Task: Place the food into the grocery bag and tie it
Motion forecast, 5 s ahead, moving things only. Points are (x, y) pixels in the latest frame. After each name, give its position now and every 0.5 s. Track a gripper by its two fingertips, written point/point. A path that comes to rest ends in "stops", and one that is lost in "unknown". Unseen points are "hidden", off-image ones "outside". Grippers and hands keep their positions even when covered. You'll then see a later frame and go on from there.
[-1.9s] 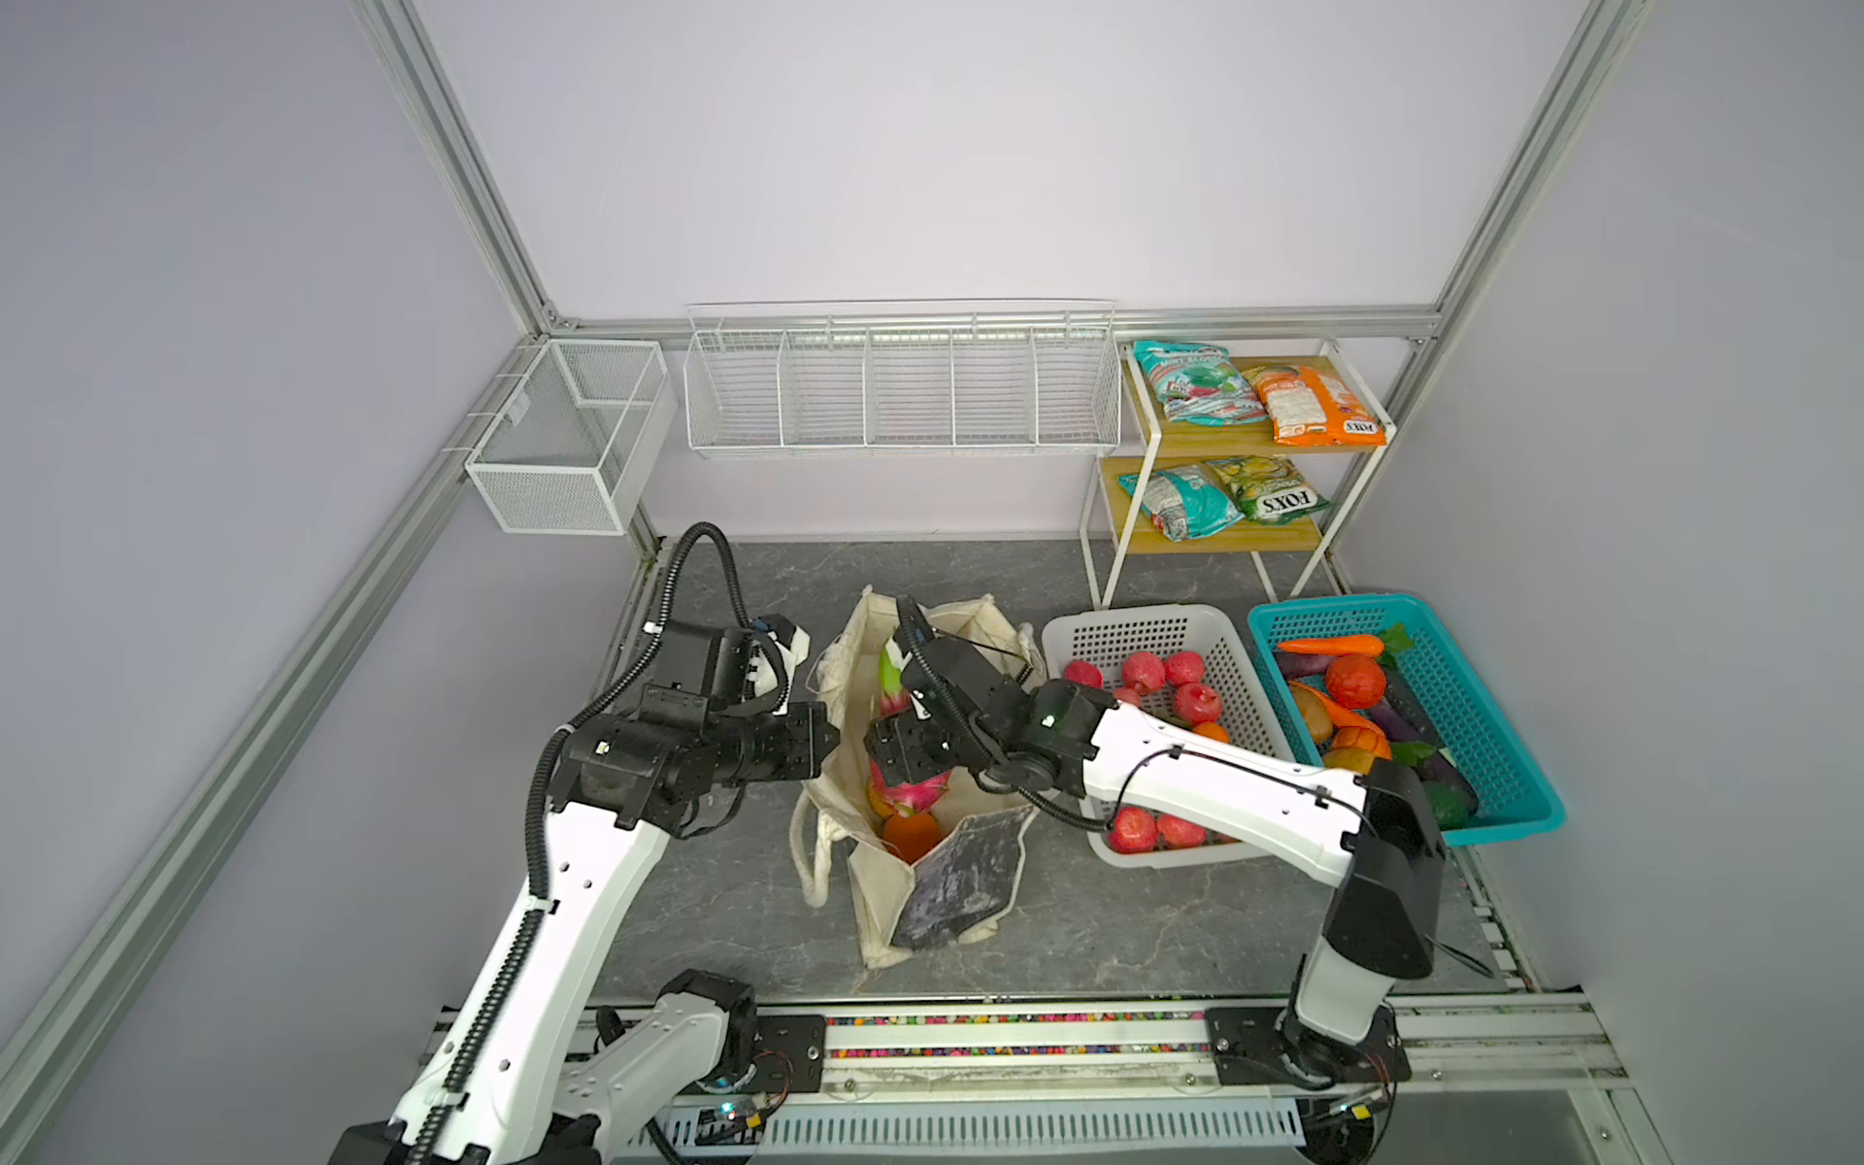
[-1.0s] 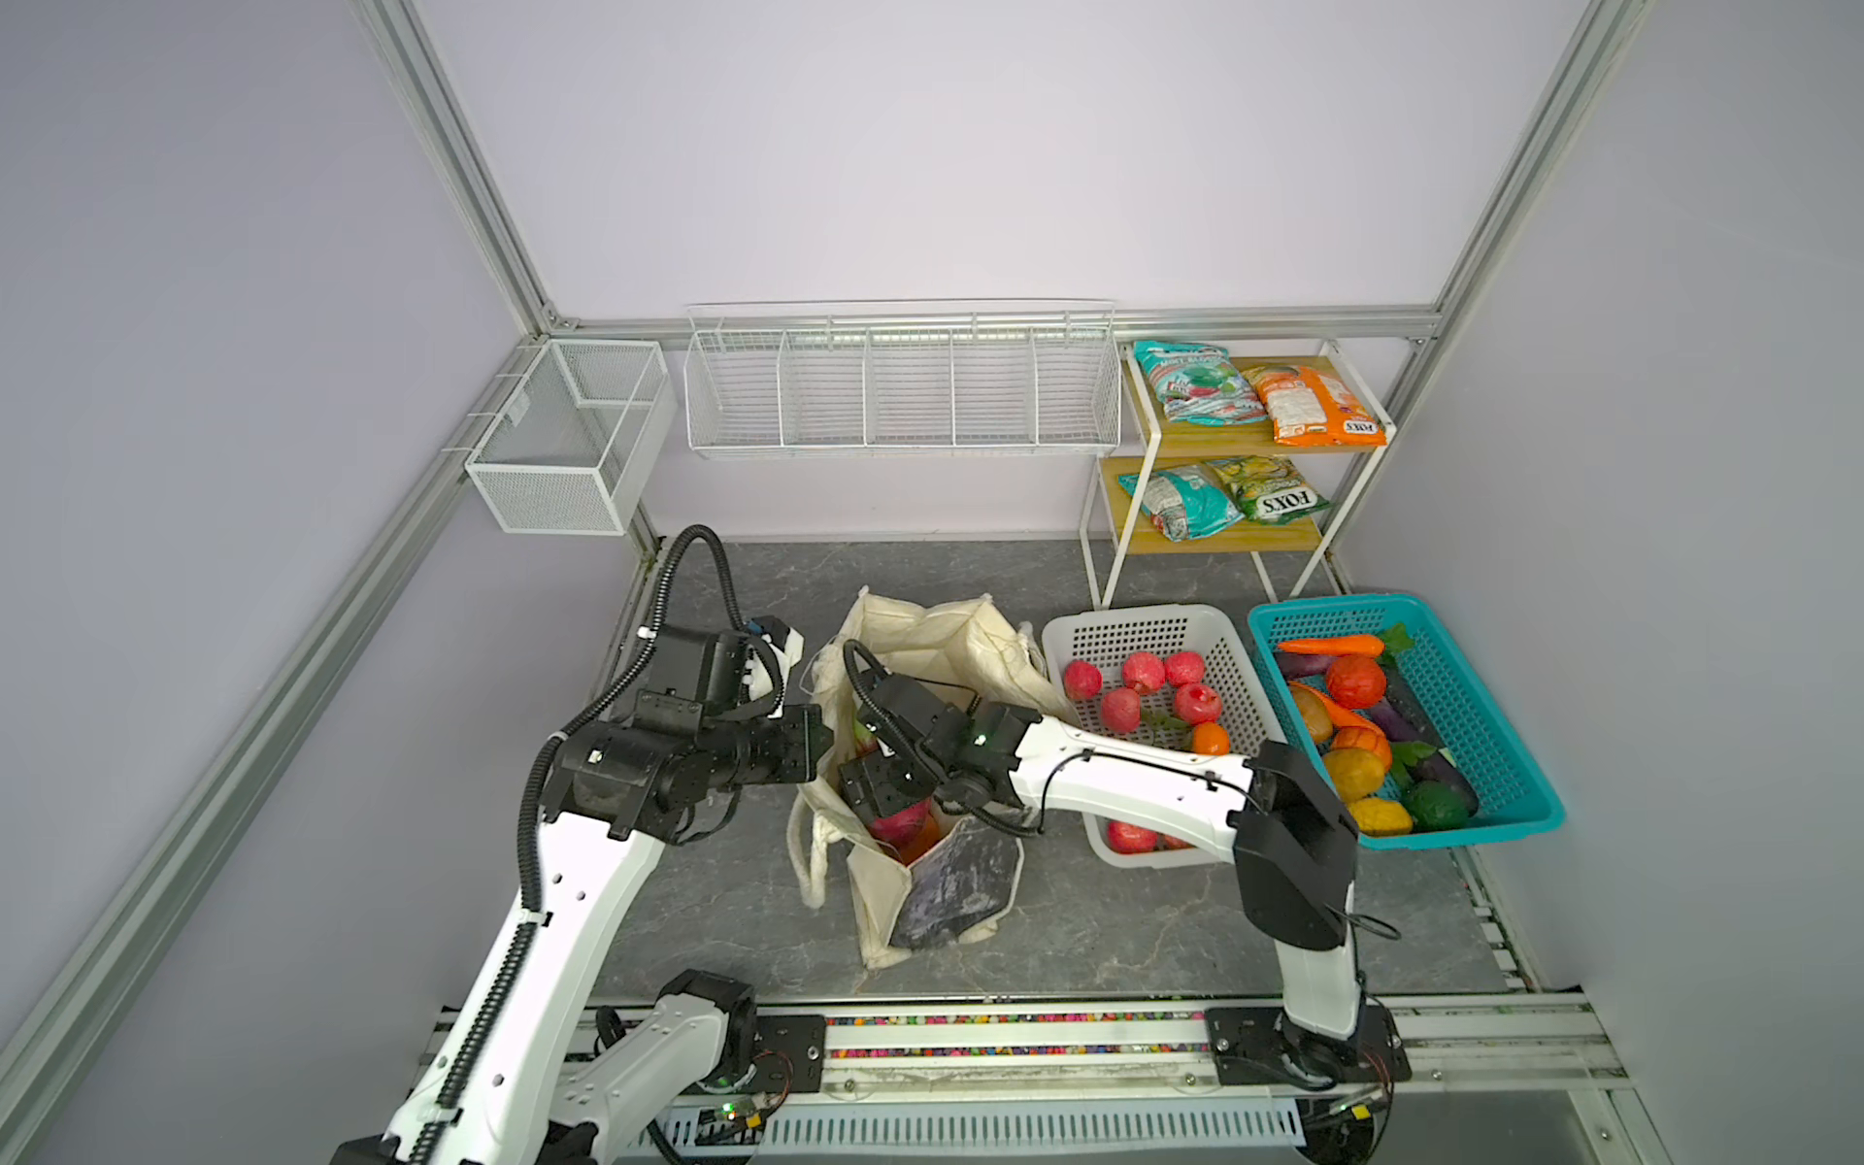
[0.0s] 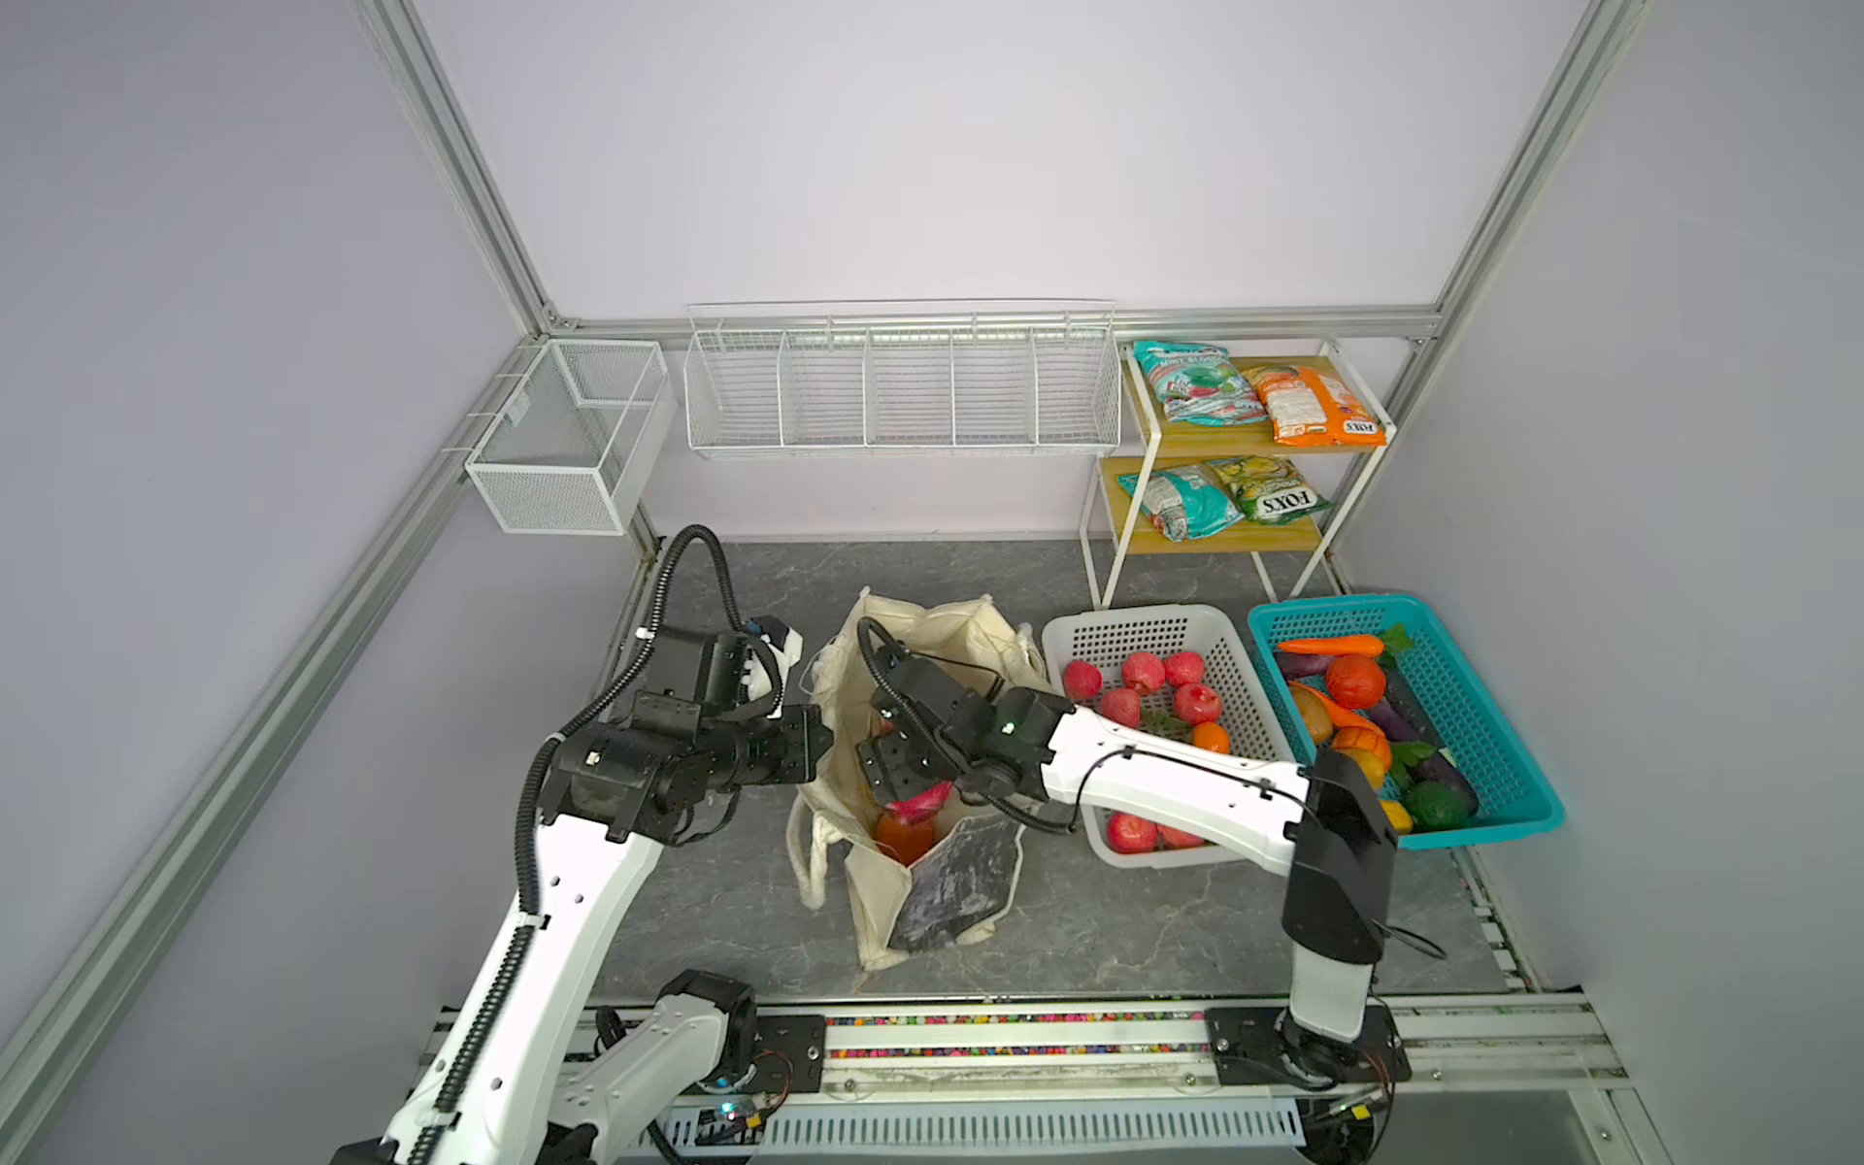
pink dragon fruit: (912, 766) (923, 662) (917, 714) (914, 750) stops
robot's right gripper: (864, 765)/(926, 736) (877, 659)/(949, 631) (870, 690)/(941, 659) (868, 744)/(929, 717) (860, 754)/(927, 722) (870, 743)/(930, 714) (872, 654)/(942, 626) (1042, 614)/(1118, 606) (1151, 700)/(1226, 714) (1166, 738)/(1239, 759) (1152, 753)/(1220, 773)

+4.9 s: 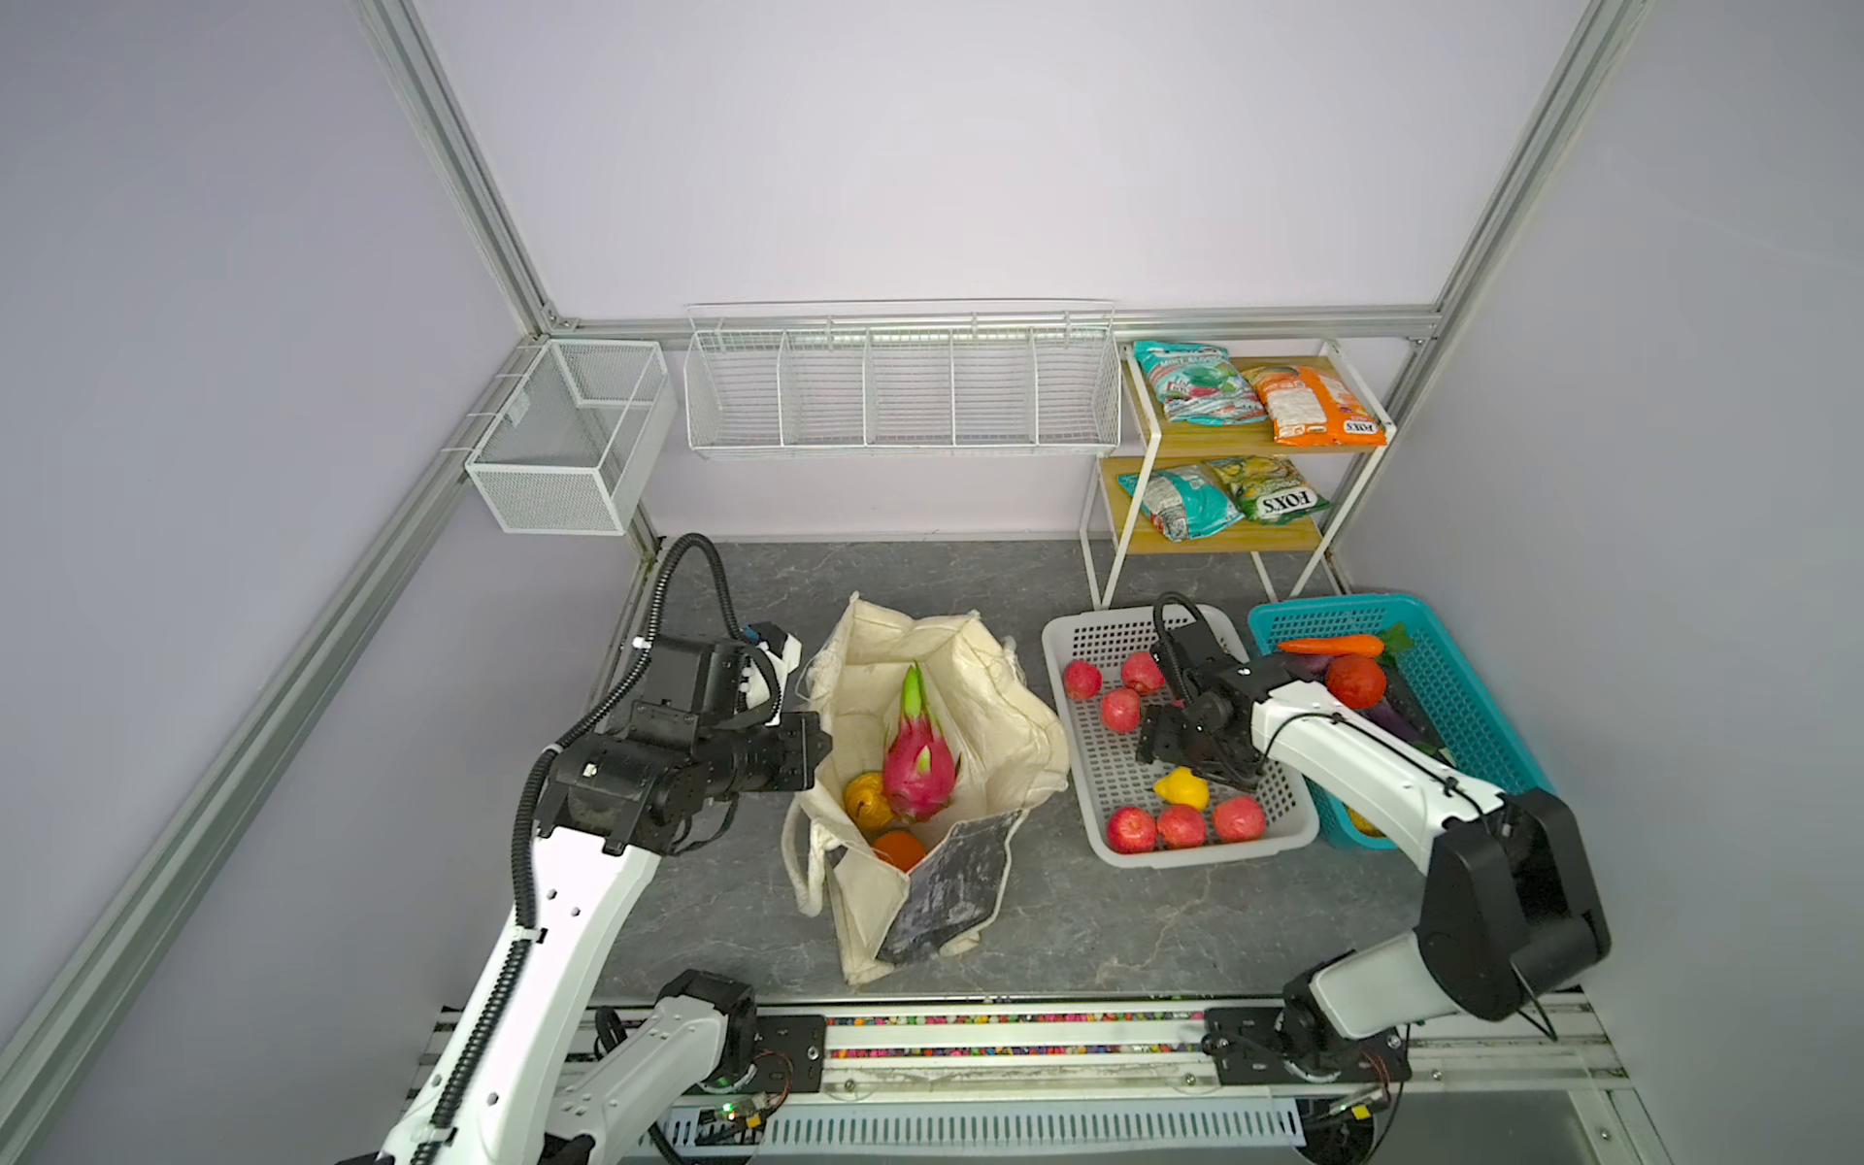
small yellow pear: (1183, 786) (1183, 786) (1182, 787) (1180, 789) (1191, 769) hidden hidden hidden hidden hidden (909, 868)
robot's right gripper: (1153, 752)/(1223, 772) (1147, 772)/(1213, 790) (1143, 770)/(1208, 791) (1155, 778)/(1204, 795) (1168, 752)/(1213, 769) (1097, 652)/(1146, 657) (905, 732)/(953, 715) (870, 772)/(916, 754) (889, 786)/(943, 762) (894, 789)/(953, 756) (881, 766)/(944, 732)

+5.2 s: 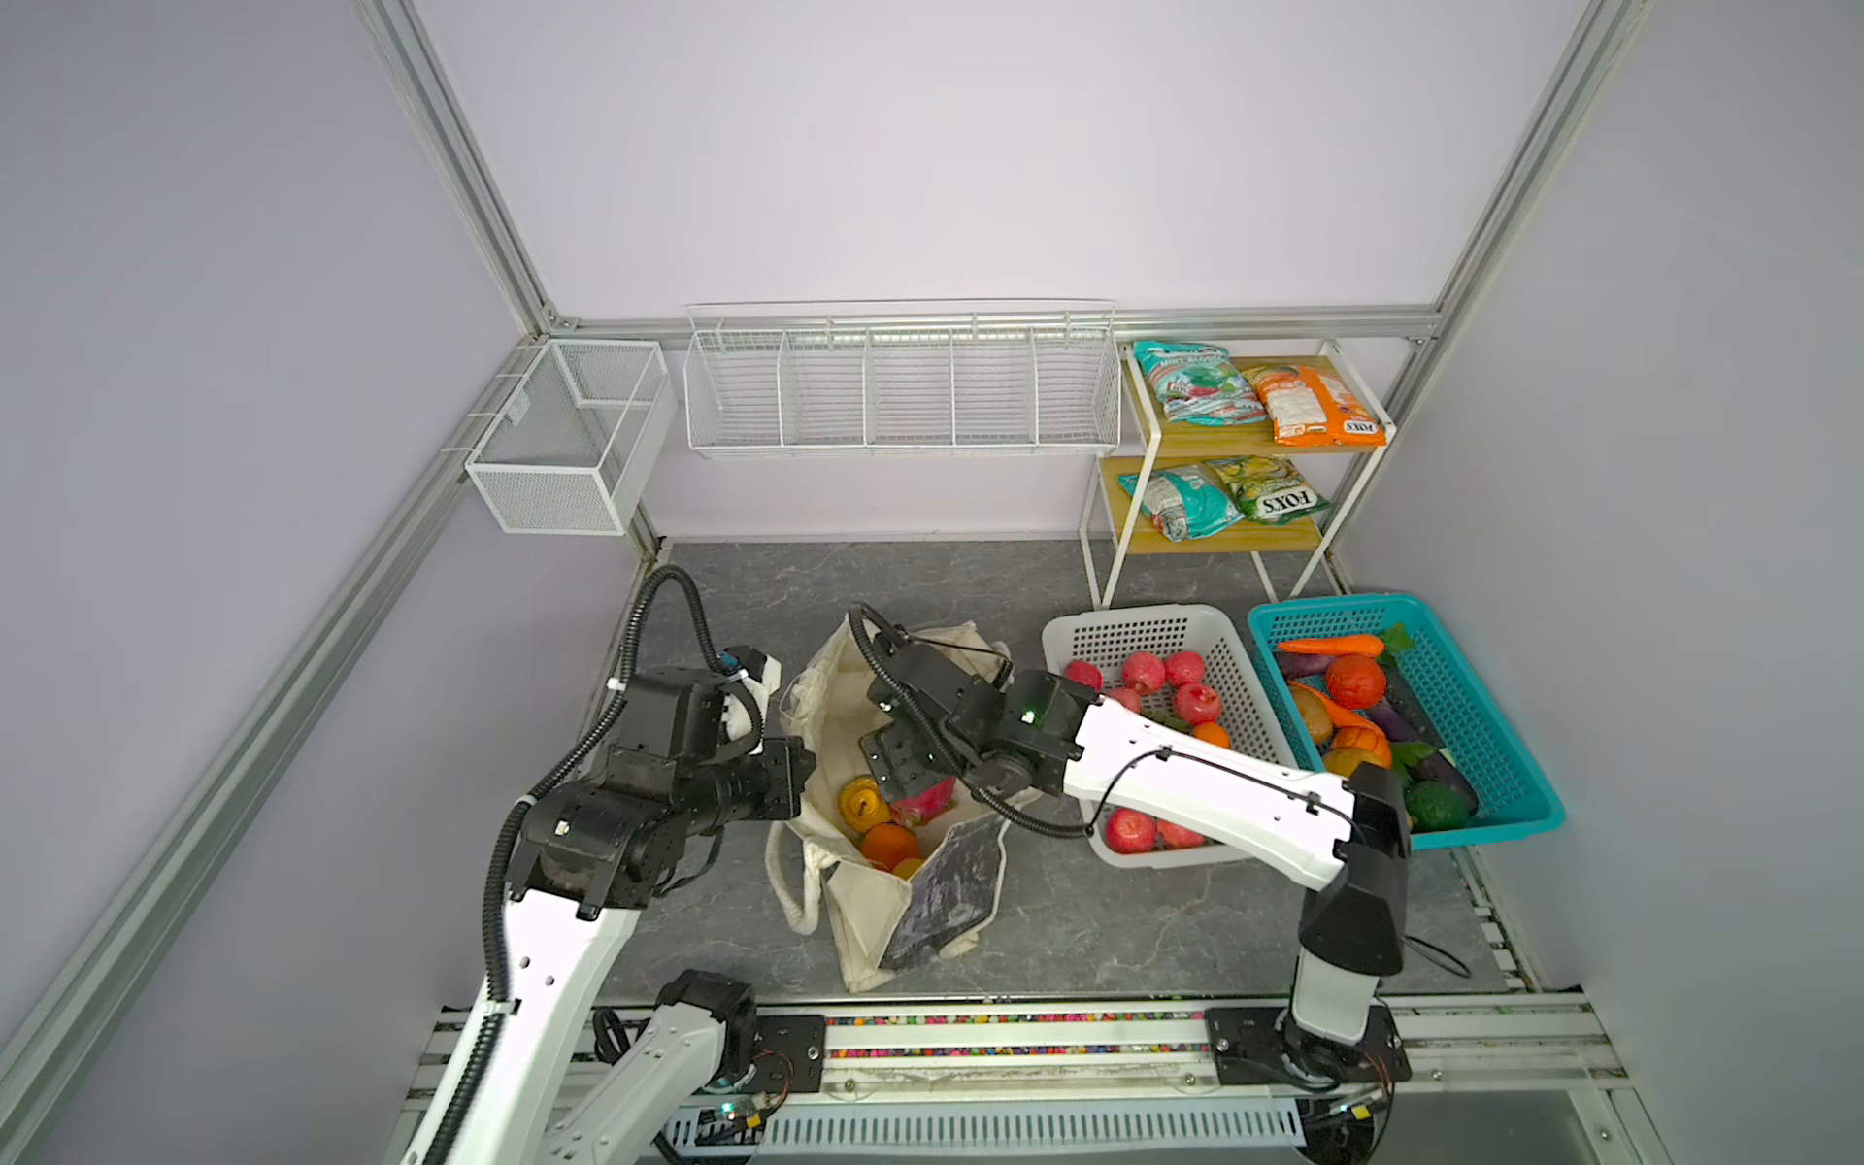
yellow oval potato: (1351, 769) (1351, 769) hidden (1351, 769) (1351, 769) (1351, 769) (1351, 769) (1351, 769) (1348, 770) (1346, 757) (1340, 724)
robot's right gripper: (872, 755)/(937, 720) (912, 703)/(984, 671) (1126, 636)/(1201, 641) (1207, 625)/(1280, 644) (1304, 674)/(1373, 713) (1356, 723)/(1417, 776) (1356, 734)/(1408, 791) (1341, 727)/(1393, 788) (1331, 736)/(1372, 782) (1348, 733)/(1373, 762) (1358, 691)/(1383, 719)

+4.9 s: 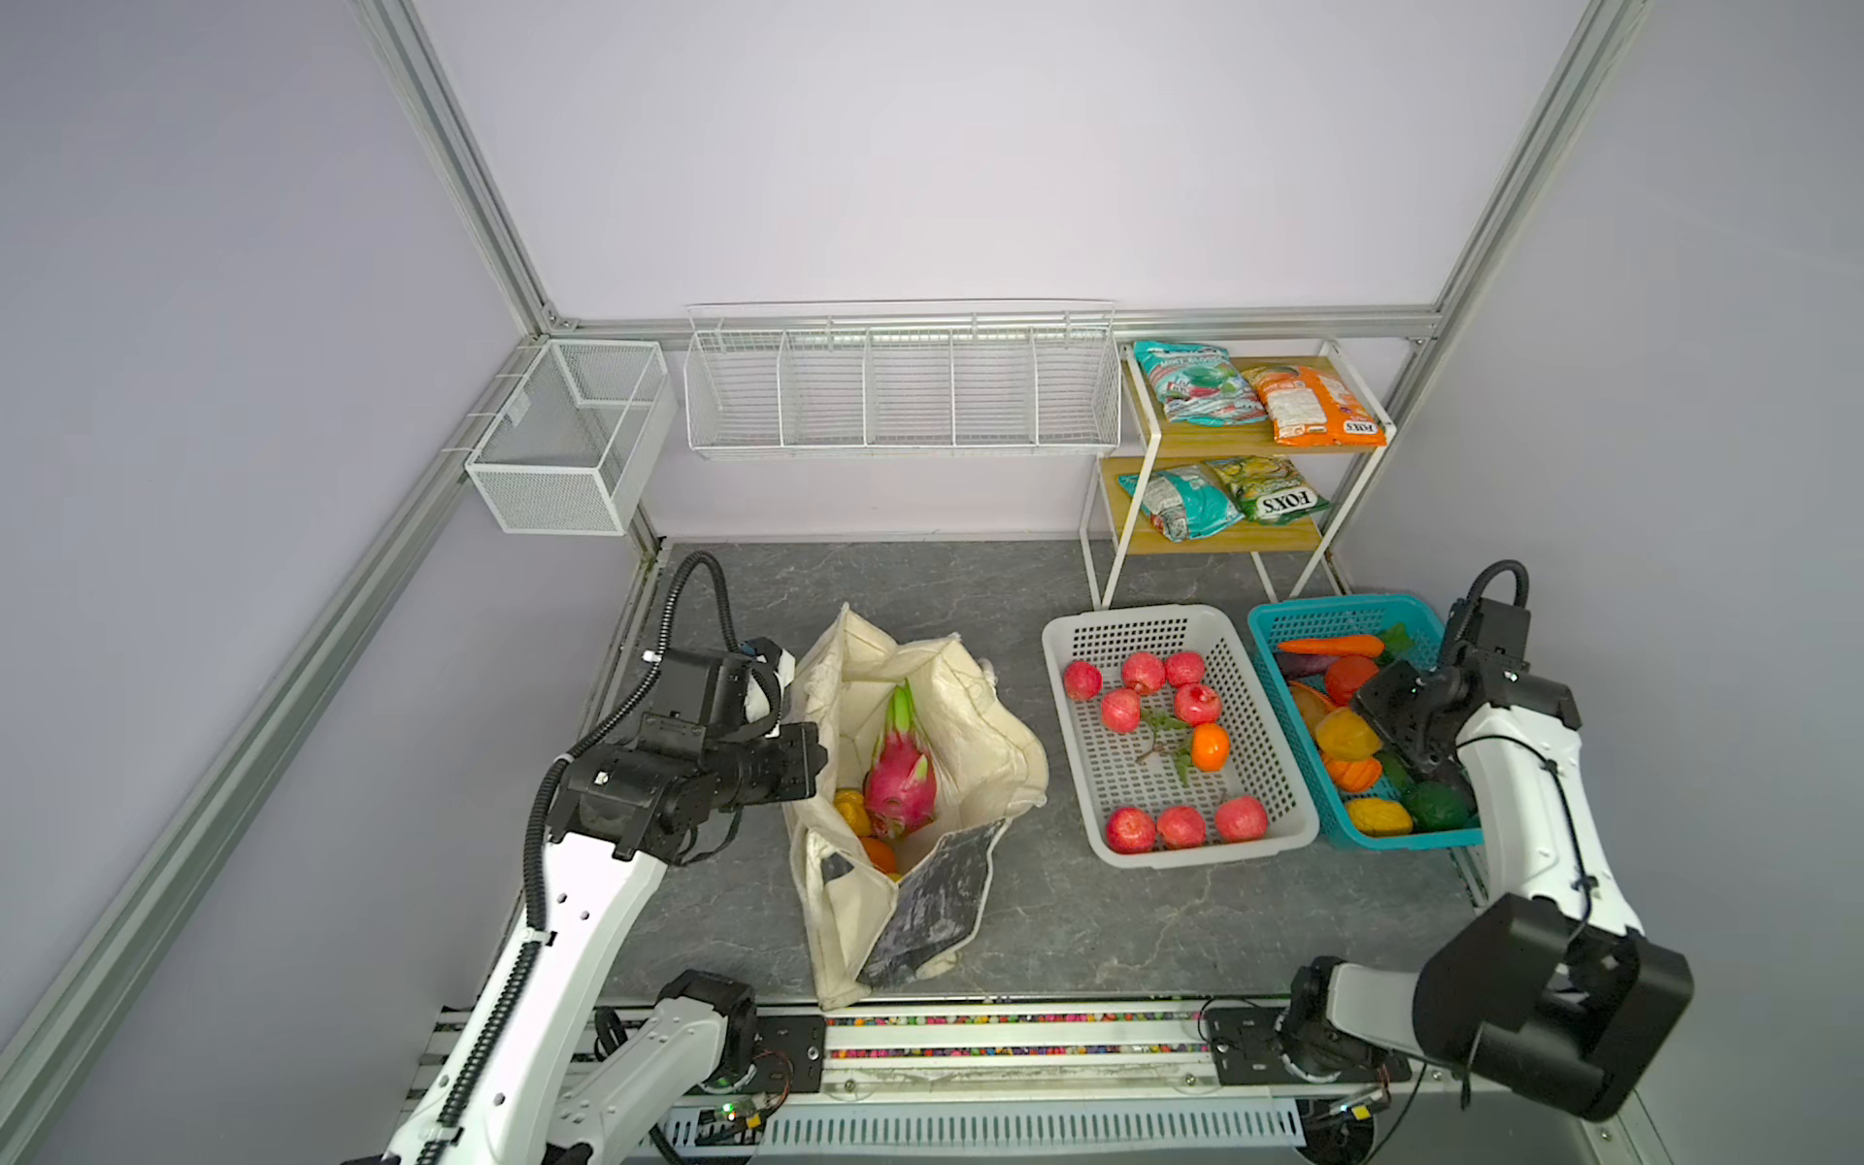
yellow oval potato: (1346, 734) (1319, 684) (1109, 684) (920, 729) (864, 787) (838, 828) stops
robot's left gripper: (822, 757)/(824, 757) (822, 755)/(824, 754) (822, 755)/(824, 754) (808, 763)/(811, 762) (785, 772)/(788, 772) stops
robot's right gripper: (1357, 705)/(1381, 734) (1325, 653)/(1350, 678) (1106, 629)/(1135, 637) (900, 700)/(930, 699) (826, 767)/(854, 763) (801, 803)/(834, 799) (798, 814)/(854, 801) (796, 782)/(858, 762) (820, 714)/(886, 687) (996, 616)/(1068, 600) (1277, 632)/(1349, 661)

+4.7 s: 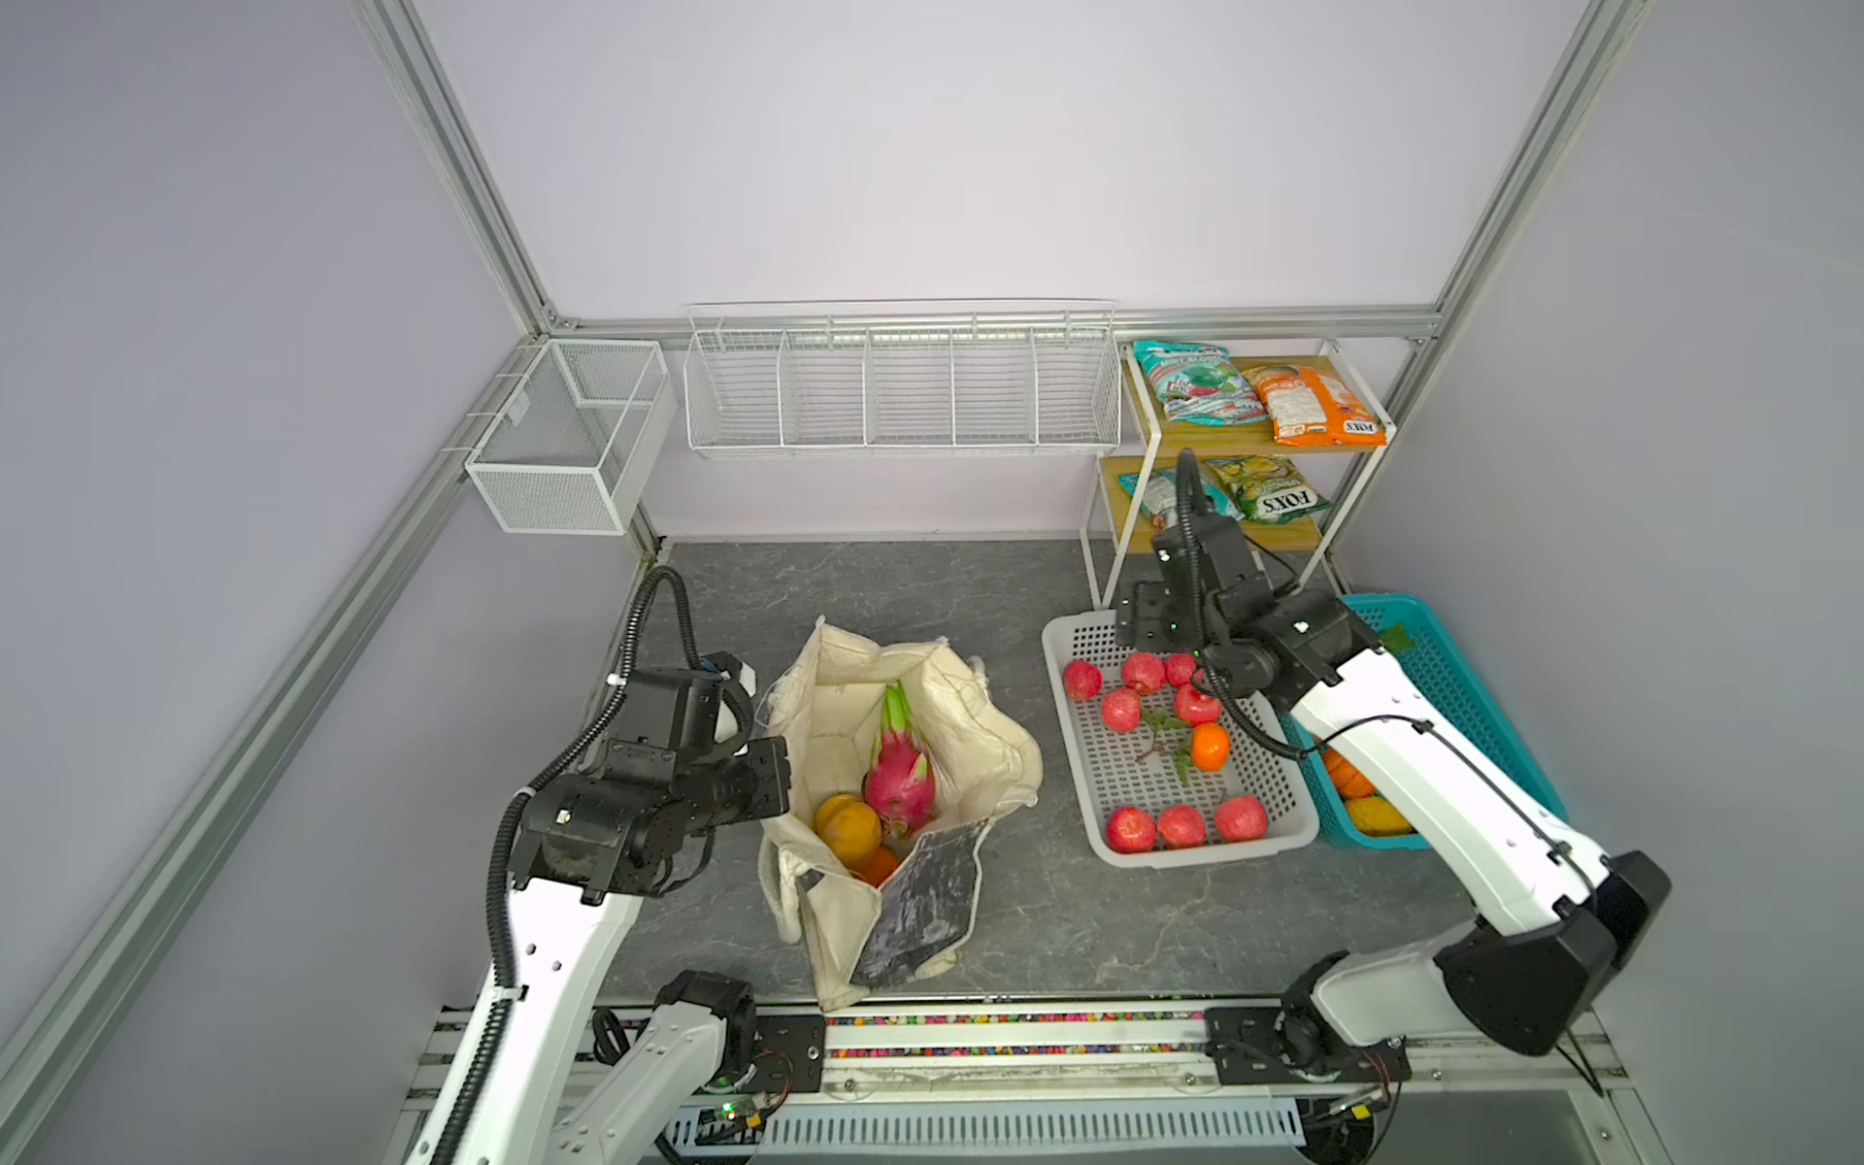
red-orange tomato: hidden hidden (1354, 682) (1354, 682) (1353, 683) (1350, 684) (1350, 682) (1355, 666) (1313, 644) (1115, 686) (927, 756)
robot's right gripper: (1122, 601)/(1197, 603) (1331, 643)/(1398, 682) (1345, 647)/(1401, 686) (1347, 646)/(1400, 683) (1336, 658)/(1390, 693) (1332, 664)/(1390, 703) (1333, 666)/(1376, 698) (1355, 646)/(1398, 682) (1306, 598)/(1355, 636) (1098, 668)/(1149, 676) (885, 755)/(937, 739)

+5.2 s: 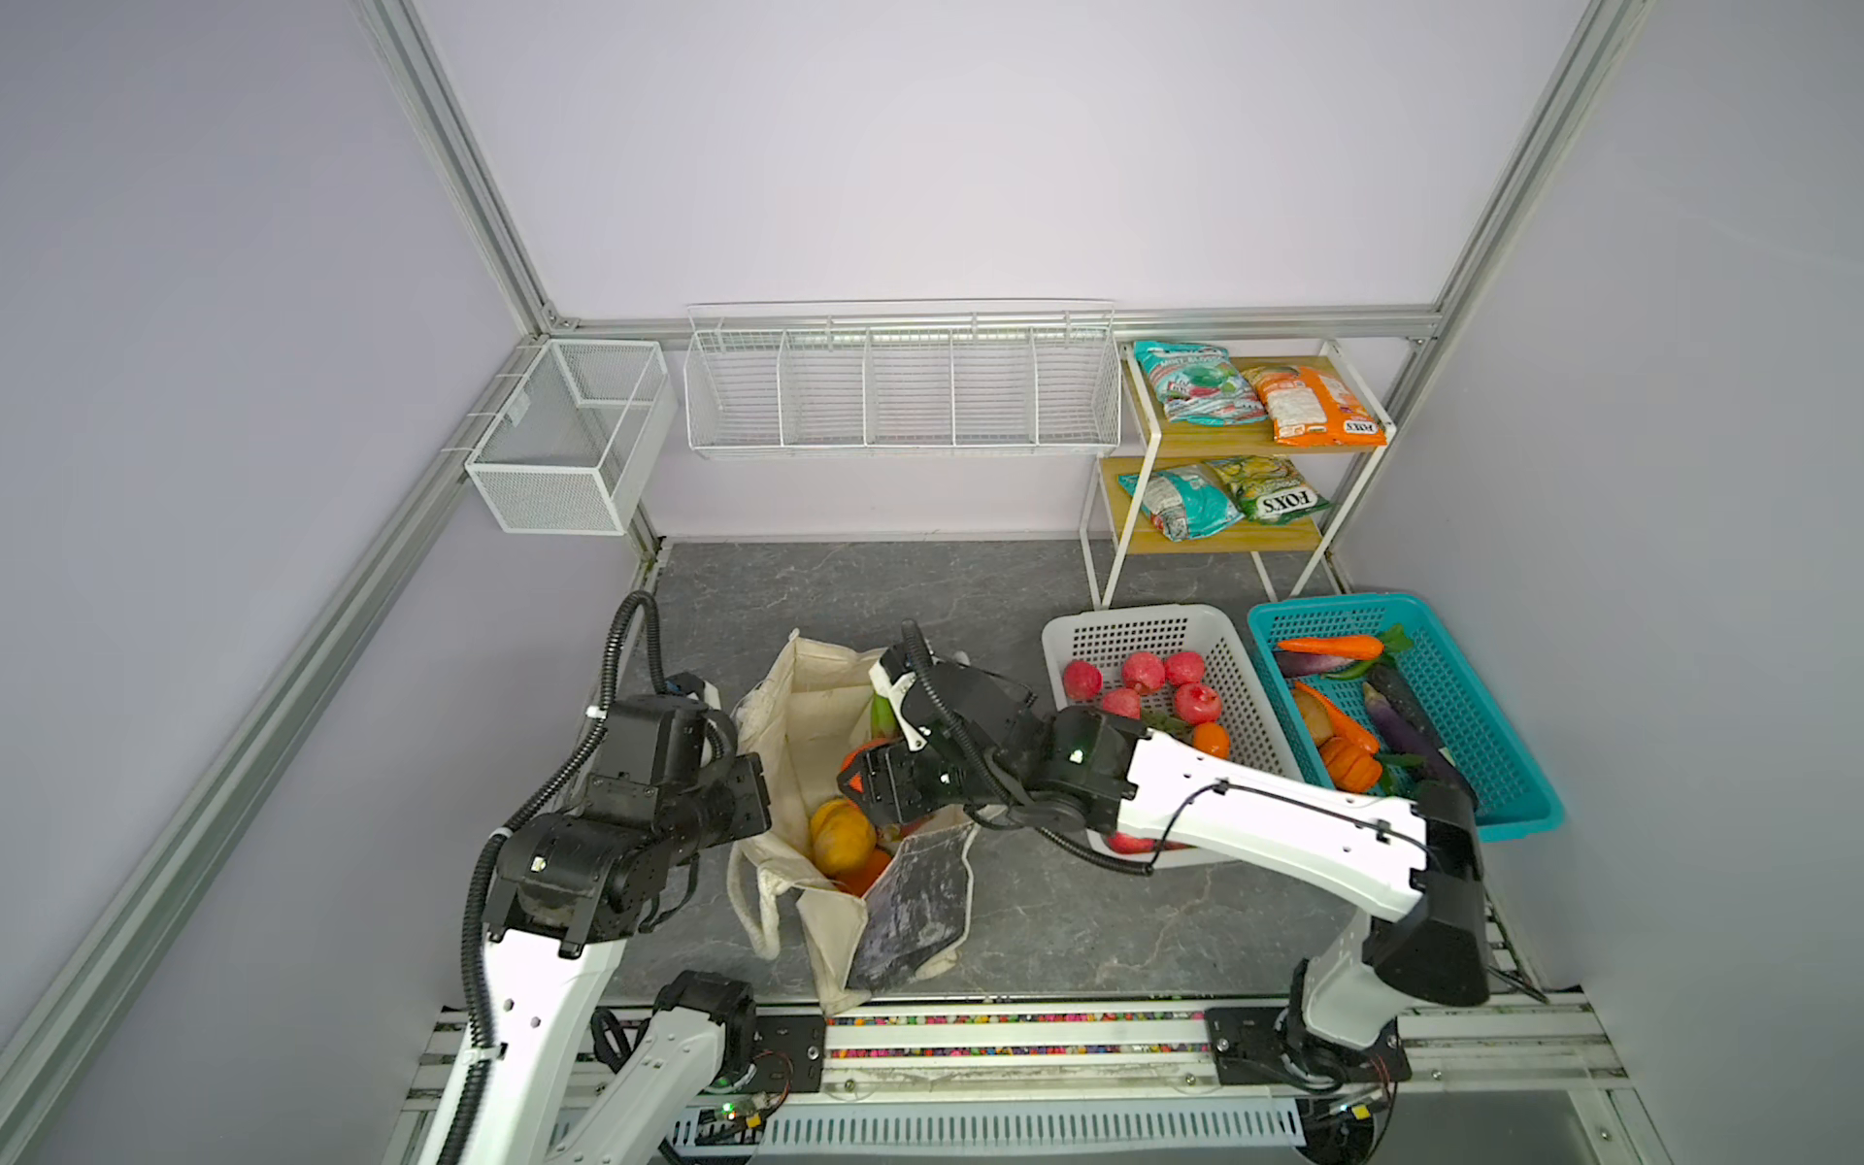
red-orange tomato: (868, 778) hidden hidden hidden hidden (852, 886) stops
robot's right gripper: (842, 781)/(895, 762) (809, 851)/(860, 826) (802, 883)/(857, 855) (800, 885)/(861, 852) (793, 872)/(854, 836) (794, 815)/(857, 779) (833, 738)/(900, 700) (1141, 617)/(1223, 610) (1362, 683)/(1443, 724) (1361, 699)/(1416, 754) (1350, 720)/(1397, 772)

